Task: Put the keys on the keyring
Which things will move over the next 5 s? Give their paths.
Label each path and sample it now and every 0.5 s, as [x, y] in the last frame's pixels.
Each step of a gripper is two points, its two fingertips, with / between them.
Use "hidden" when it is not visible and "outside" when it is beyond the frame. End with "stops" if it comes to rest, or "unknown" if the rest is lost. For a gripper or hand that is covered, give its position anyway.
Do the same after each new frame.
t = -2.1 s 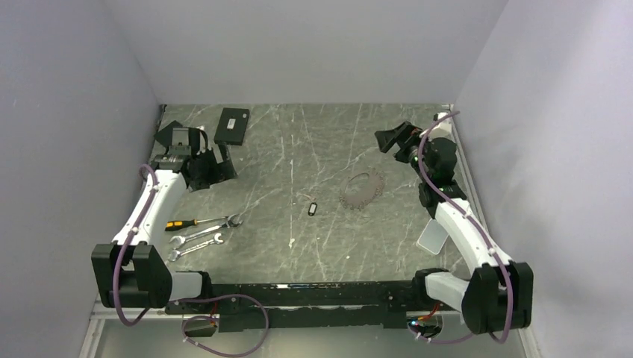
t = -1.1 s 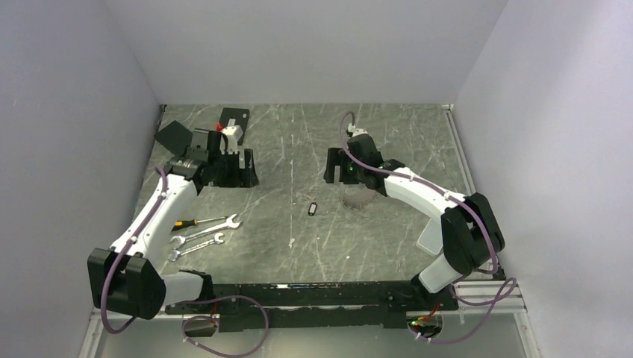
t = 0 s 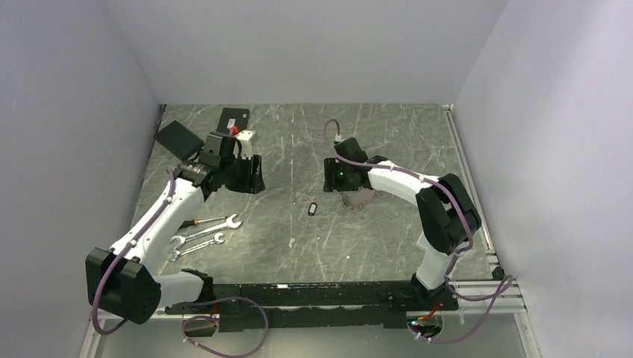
large metal keyring: [361, 188] [361, 188] [361, 188] [361, 188] [361, 188] [361, 188] [361, 188] [361, 188] [360, 189] [344, 198] [334, 199]
robot's left gripper: [249, 185]/[264, 187] [269, 190]/[284, 193] [313, 193]/[322, 199] [334, 195]/[338, 199] [340, 196]/[342, 199] [339, 196]/[341, 199] [340, 195]/[341, 197] [342, 197]/[343, 199] [342, 199]/[342, 199] [327, 204]/[327, 204] [327, 201]/[327, 201]
robot's right gripper: [324, 190]/[339, 190] [333, 190]/[350, 189] [364, 184]/[380, 188] [359, 186]/[376, 189] [358, 185]/[375, 188] [356, 186]/[372, 188] [354, 186]/[371, 188] [354, 186]/[370, 188] [354, 186]/[370, 188] [344, 186]/[360, 186] [330, 185]/[344, 182]

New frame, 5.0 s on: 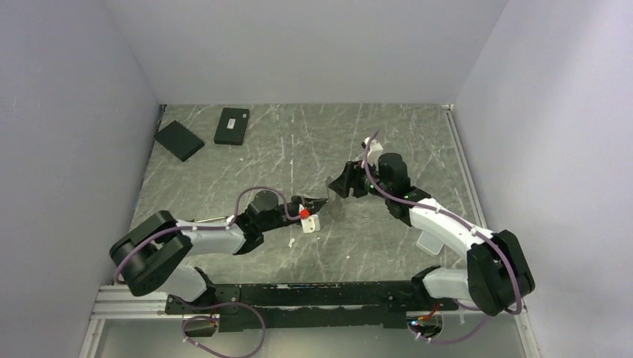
large metal keyring: [333, 199] [330, 209] [326, 213] [316, 211] [302, 209] [288, 210] [289, 210] [286, 212] [284, 213] [282, 216] [283, 219]
robot's left gripper: [327, 201]/[327, 201] [326, 208]/[326, 208] [324, 208]/[324, 208] [309, 205]/[309, 205] [297, 206]/[297, 206] [281, 201]/[281, 201] [282, 203]/[282, 203] [281, 205]/[281, 205] [278, 204]/[278, 204] stops
robot's right gripper: [330, 185]/[343, 182] [324, 189]/[336, 184] [322, 190]/[334, 185] [320, 191]/[332, 185] [312, 189]/[323, 182] [294, 207]/[301, 197] [286, 203]/[287, 198] [284, 205]/[285, 204] [284, 205]/[284, 205] [287, 209]/[287, 208] [287, 231]/[287, 220]

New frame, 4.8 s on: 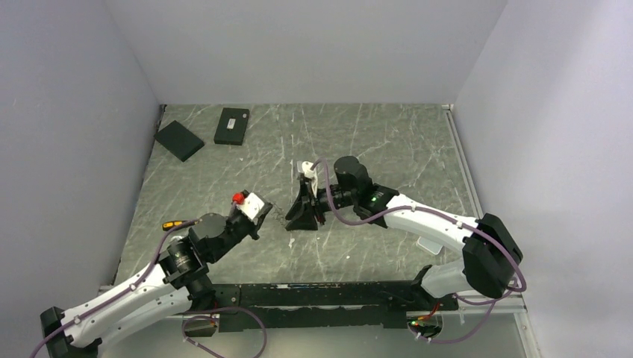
large metal keyring: [282, 218] [285, 221] [294, 228] stops
robot's left gripper: [272, 204]/[272, 204] [280, 209]/[280, 209] [287, 214]/[287, 214] [289, 215]/[289, 215] [290, 213]/[290, 213] [283, 206]/[287, 215] [284, 210]/[286, 215] [287, 211]/[288, 214] [287, 213]/[289, 218] [290, 216]/[290, 216] [287, 212]/[289, 217]
robot's right gripper: [286, 228]/[286, 218] [292, 212]/[294, 203] [293, 219]/[295, 209] [290, 217]/[291, 213] [291, 214]/[291, 214] [292, 215]/[293, 215] stops

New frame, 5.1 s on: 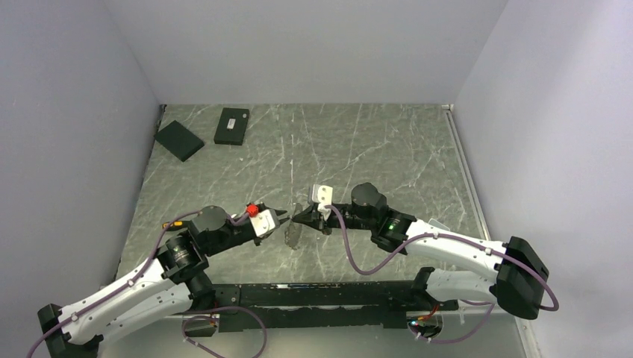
large metal keyring: [294, 226] [292, 226] [293, 227] [293, 227] [292, 226] [278, 231] [274, 238] [277, 238] [271, 234] [275, 233] [278, 245]
key with black tag: hidden hidden hidden hidden hidden [312, 206] [312, 206] [312, 206] [310, 206] [309, 187] [303, 193]
robot's left gripper: [287, 212]/[289, 217] [289, 214]/[290, 218] [288, 215]/[290, 218] [289, 218]/[289, 218] [290, 218]/[290, 218] [273, 216]/[273, 216] [269, 224]/[269, 224] [269, 224]/[269, 224] [269, 224]/[269, 224] [270, 224]/[270, 224] [278, 237]/[278, 237]
robot's right gripper: [292, 219]/[292, 219] [292, 219]/[293, 219] [292, 219]/[292, 219] [292, 220]/[292, 219] [293, 220]/[298, 204] [317, 172]/[330, 168] [312, 195]/[321, 193] [312, 200]/[318, 199] [316, 201]/[316, 201] [309, 183]/[309, 183] [306, 185]/[306, 185]

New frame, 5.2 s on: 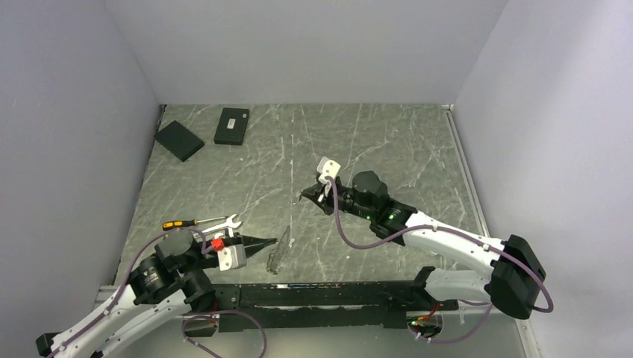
large metal keyring: [279, 250] [281, 251] [292, 248] [298, 248] [293, 251] [289, 250] [288, 246] [293, 242] stops
key with black tag: [301, 197] [301, 215] [301, 214] [302, 217] [302, 228] [302, 232] [303, 231] [301, 234] stops
robot's left gripper: [277, 240]/[277, 240] [285, 241]/[285, 241] [289, 241]/[289, 241] [296, 237]/[296, 237] [291, 239]/[291, 239] [287, 229]/[287, 229] [289, 232]/[289, 232] stops
robot's right gripper: [302, 192]/[302, 192] [301, 215]/[301, 214] [301, 213]/[301, 213] [304, 213]/[304, 213] [301, 228]/[301, 228] [302, 228]/[302, 228] [303, 226]/[304, 226] [301, 229]/[301, 229] stops

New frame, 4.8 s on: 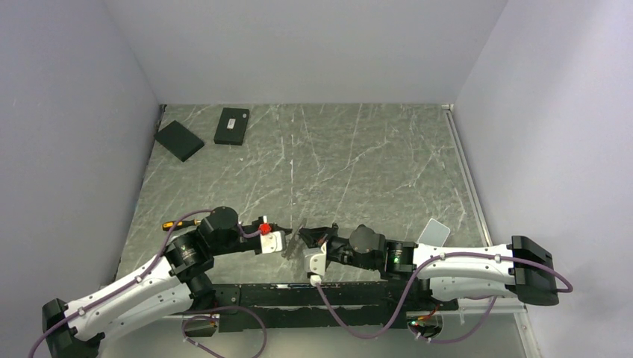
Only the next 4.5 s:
large metal keyring: [294, 241] [295, 247] [298, 252] [296, 252] [294, 254] [294, 254] [292, 252] stops

